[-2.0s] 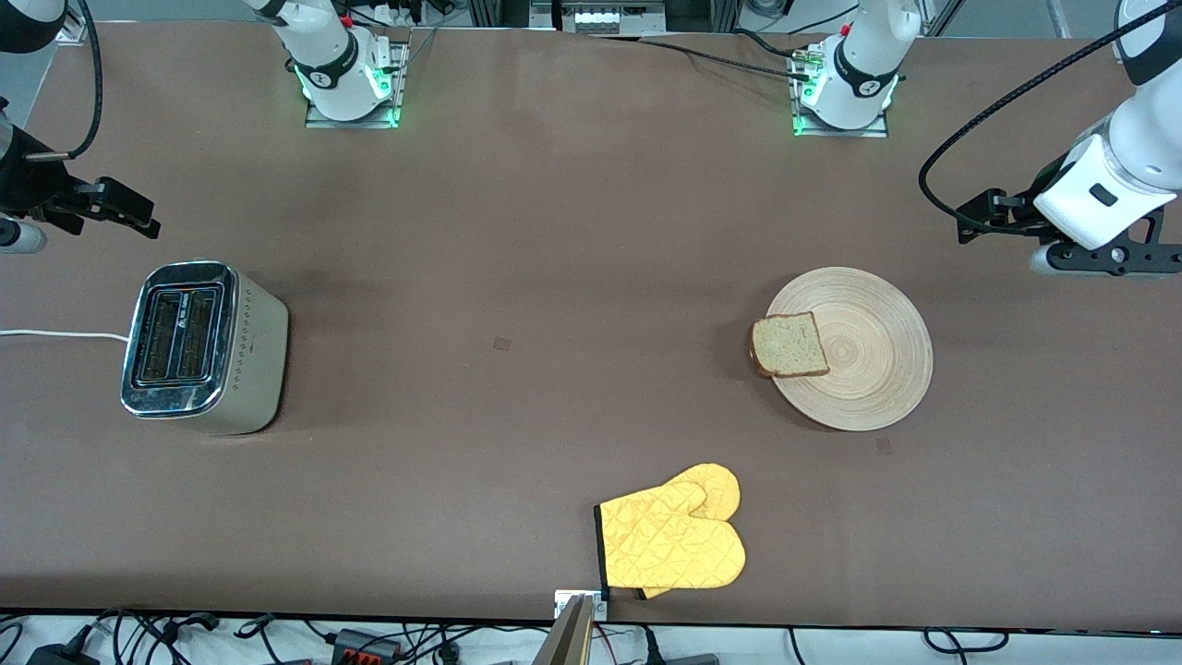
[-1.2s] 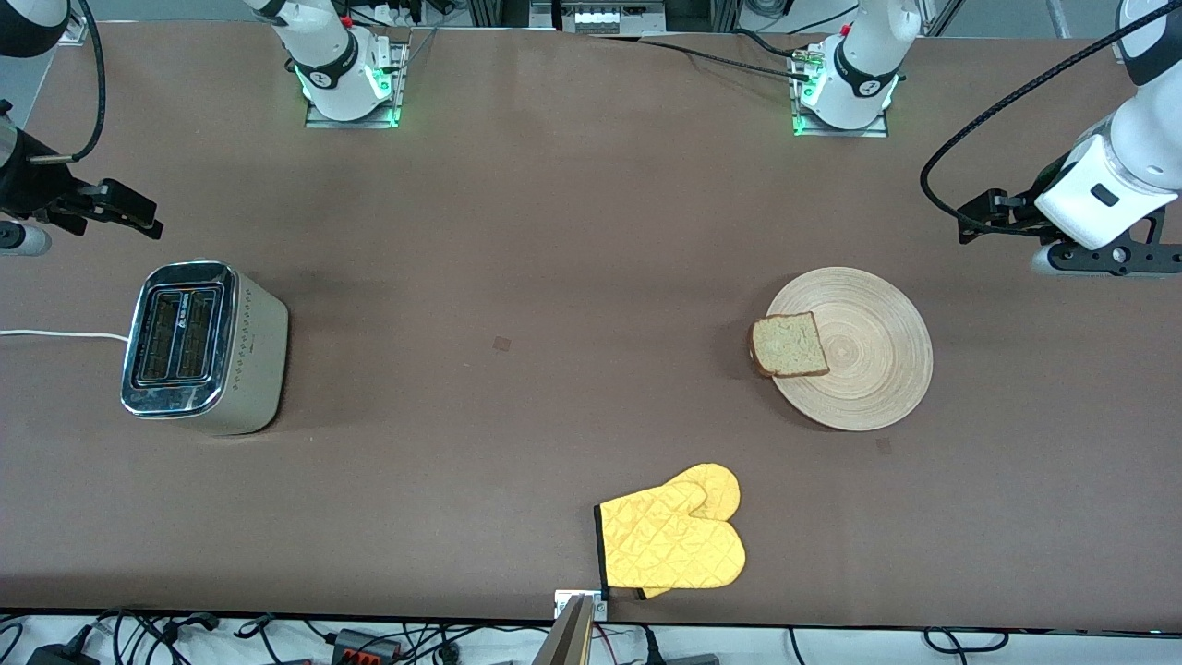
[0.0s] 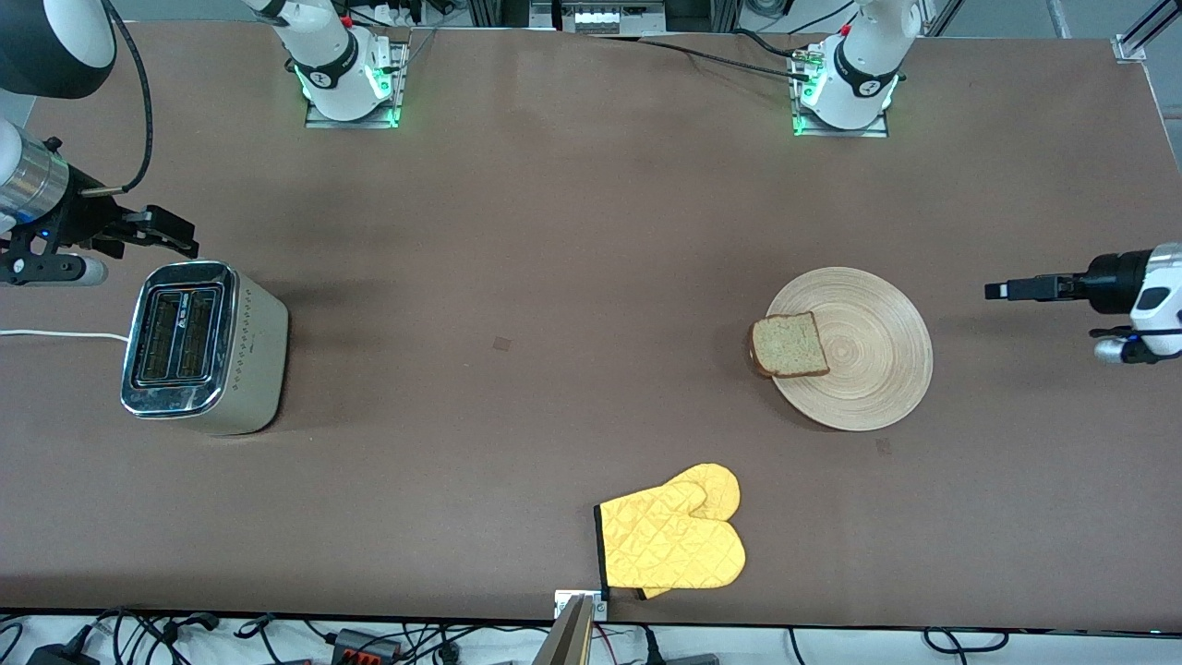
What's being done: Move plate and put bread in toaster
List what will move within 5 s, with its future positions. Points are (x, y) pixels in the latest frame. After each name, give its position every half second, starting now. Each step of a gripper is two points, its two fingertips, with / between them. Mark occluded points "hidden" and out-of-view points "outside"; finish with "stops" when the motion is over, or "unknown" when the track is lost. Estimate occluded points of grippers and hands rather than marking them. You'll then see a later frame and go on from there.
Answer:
round wooden plate: (850, 349) (850, 349) (850, 349) (850, 349) (845, 350) (840, 351) (779, 345) (705, 337) (634, 330) (586, 322) (563, 323)
slice of bread: (789, 345) (789, 345) (789, 345) (789, 345) (783, 346) (775, 347) (713, 340) (637, 331) (566, 322) (521, 314) (501, 314)
robot's left gripper: (988, 292)/(1027, 289) (959, 312)/(982, 311) (937, 327)/(956, 329) (908, 330)/(924, 331) (902, 329)/(910, 330) (903, 329)/(904, 330) (868, 340)/(869, 340) (793, 335)/(794, 336) (699, 317)/(700, 317) (644, 307)/(646, 308) (629, 314)/(631, 315)
robot's right gripper: (126, 250)/(193, 251) (153, 267)/(219, 265) (153, 269)/(219, 267) (181, 282)/(245, 279) (181, 289)/(245, 286) (180, 290)/(244, 287) (201, 297)/(265, 291) (217, 304)/(281, 296) (294, 324)/(354, 312) (331, 333)/(389, 324) (355, 328)/(411, 327)

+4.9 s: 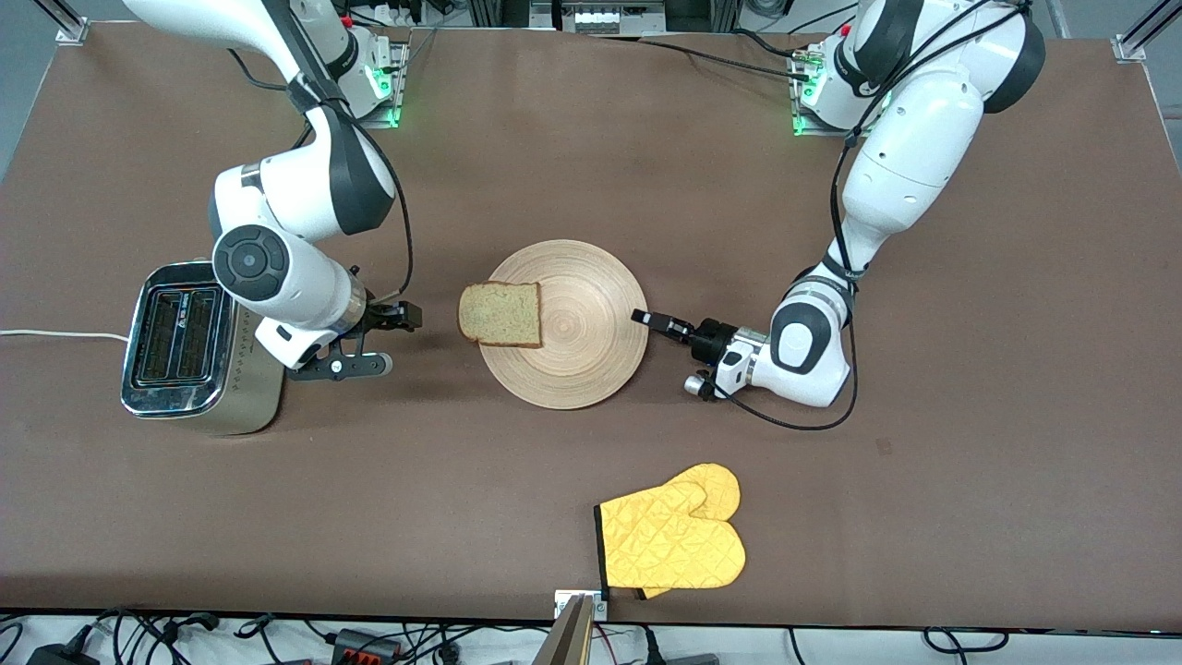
slice of bread: (500, 314) (503, 312) (507, 311) (510, 312) (510, 312) (511, 313) (512, 313) (511, 315) (502, 320) (382, 308) (267, 298)
robot's left gripper: (632, 314)/(633, 315) (628, 317)/(632, 319) (677, 326)/(680, 328) (778, 331)/(780, 334) (868, 317)/(877, 321) (911, 255)/(926, 261) (880, 248)/(930, 264) (907, 250)/(969, 264) (924, 271)/(990, 270) (925, 296)/(992, 292) (924, 288)/(991, 284)
robot's right gripper: (354, 329)/(410, 326) (392, 319)/(441, 323) (413, 318)/(458, 326) (432, 304)/(476, 313) (443, 298)/(487, 306) (460, 296)/(492, 303) (466, 297)/(490, 302) (479, 302)/(482, 302) (469, 300)/(472, 301) (351, 284)/(354, 284) (232, 273)/(237, 274)

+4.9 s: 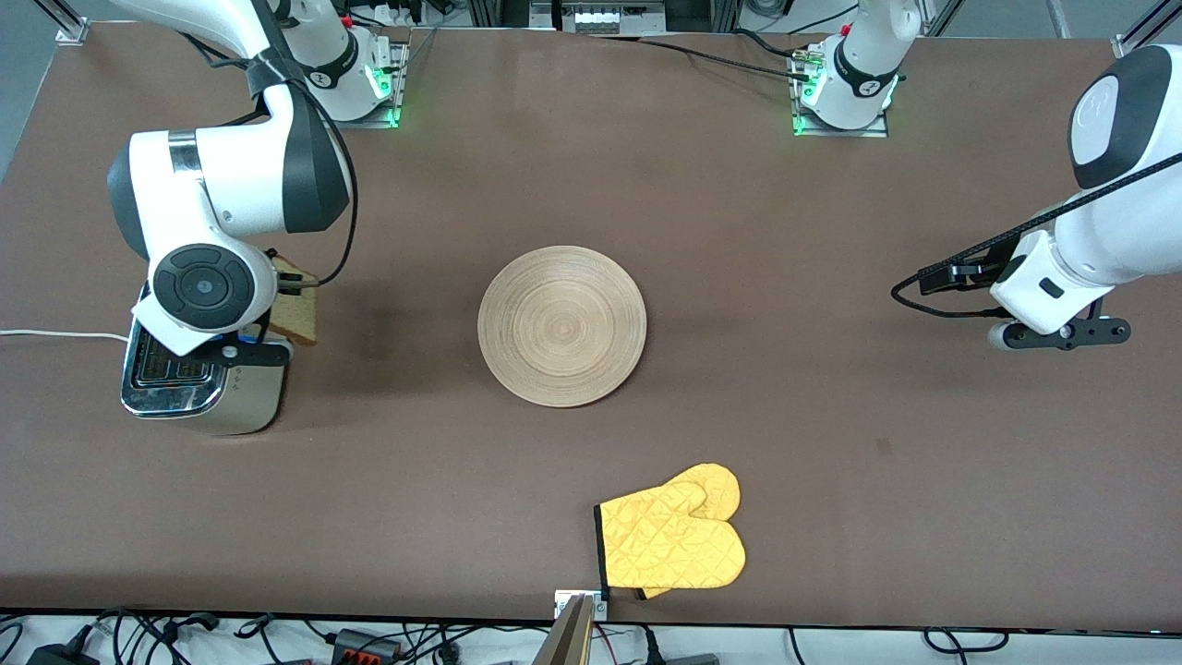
slice of bread: (283, 299) (194, 290) (183, 306) (172, 315) (173, 320) (178, 323) stops
robot's left gripper: (924, 287)/(991, 284) (927, 288)/(993, 284) (927, 288)/(994, 284) (931, 289)/(998, 284) (937, 290)/(1003, 284) (939, 290)/(1005, 284) (939, 291)/(1005, 285) (940, 294)/(1006, 290) (947, 300)/(1013, 295) (955, 299)/(1022, 299) (963, 291)/(1031, 292)
robot's right gripper: (249, 276)/(253, 276) (146, 264)/(151, 264) (135, 279)/(139, 280) (118, 287)/(123, 288) (126, 292)/(130, 293) (135, 293)/(139, 294) (145, 301)/(164, 303) (120, 296)/(196, 307) (143, 294)/(217, 307) (126, 302)/(197, 312) (70, 321)/(140, 332)

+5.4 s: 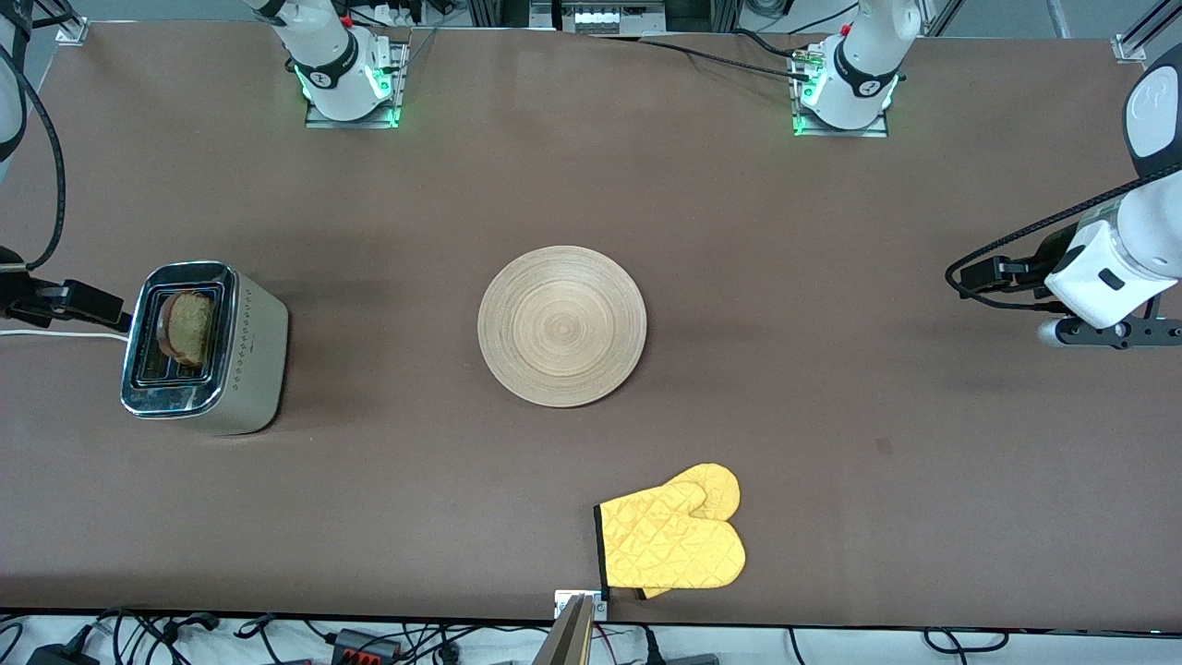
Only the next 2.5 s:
robot's left gripper: (963, 291)/(1031, 292) (963, 291)/(1031, 292) (979, 293)/(1041, 292) (993, 297)/(1049, 300) (986, 294)/(1043, 299) (979, 292)/(1037, 298)
robot's right gripper: (55, 318)/(126, 324) (69, 304)/(140, 309) (76, 270)/(146, 274) (87, 242)/(155, 246) stops

